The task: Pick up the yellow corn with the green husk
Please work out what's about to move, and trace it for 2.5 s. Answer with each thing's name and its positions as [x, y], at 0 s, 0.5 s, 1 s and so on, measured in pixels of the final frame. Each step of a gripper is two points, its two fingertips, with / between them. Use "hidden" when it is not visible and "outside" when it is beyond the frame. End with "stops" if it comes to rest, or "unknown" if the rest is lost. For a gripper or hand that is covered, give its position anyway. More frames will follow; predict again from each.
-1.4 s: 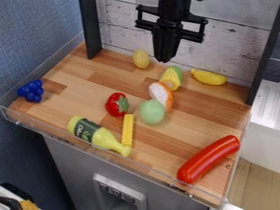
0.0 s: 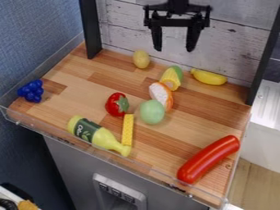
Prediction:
yellow corn with green husk: [172, 78] [172, 78] [185, 77] [184, 76] stops
orange and white toy food piece: [161, 96] [161, 96] [156, 103] stops
light green ball: [152, 112] [152, 112] [145, 114] stops
black robot gripper: [158, 51]/[189, 51] [158, 76]/[189, 79] [164, 96]/[192, 98] [176, 97]/[189, 99] [181, 95]/[186, 96] [178, 89]/[183, 89]

